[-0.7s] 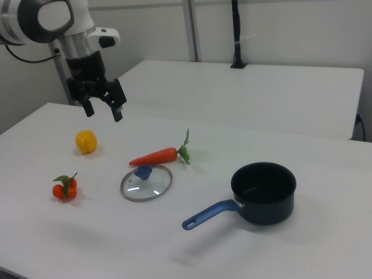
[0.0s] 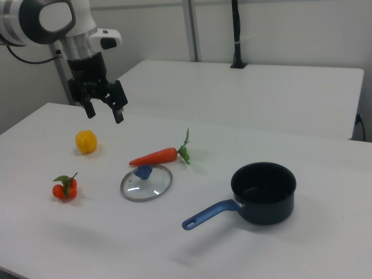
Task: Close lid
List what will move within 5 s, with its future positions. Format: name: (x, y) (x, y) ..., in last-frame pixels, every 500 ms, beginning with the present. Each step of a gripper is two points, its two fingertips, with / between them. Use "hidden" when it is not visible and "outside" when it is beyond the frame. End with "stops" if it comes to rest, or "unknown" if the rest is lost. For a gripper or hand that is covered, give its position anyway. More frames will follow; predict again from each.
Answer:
glass lid with blue knob: (146, 183) (146, 183) (146, 183) (146, 183) (146, 183) (146, 183) (147, 180) (148, 174) (167, 169) (200, 165) (226, 166)
gripper: (120, 122)/(94, 117) (120, 144)/(94, 139) (132, 166)/(107, 163) (152, 177)/(128, 173) (156, 175)/(132, 171) (154, 173)/(131, 170) (152, 173)/(136, 171) (152, 169)/(138, 166) (162, 150)/(148, 145) (201, 146)/(188, 140) (238, 158)/(223, 150)

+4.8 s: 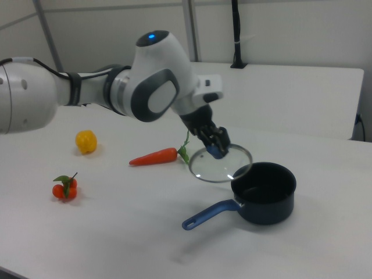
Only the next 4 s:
glass lid with blue knob: (220, 163) (237, 170) (254, 176) (264, 180) stops
gripper: (226, 154)/(212, 147) (256, 166)/(241, 158) (270, 172)/(255, 163) (270, 171)/(255, 163) (269, 172)/(254, 163) (268, 174)/(253, 165) (271, 173)/(248, 159) (217, 137)/(194, 129) (140, 118)/(117, 115)

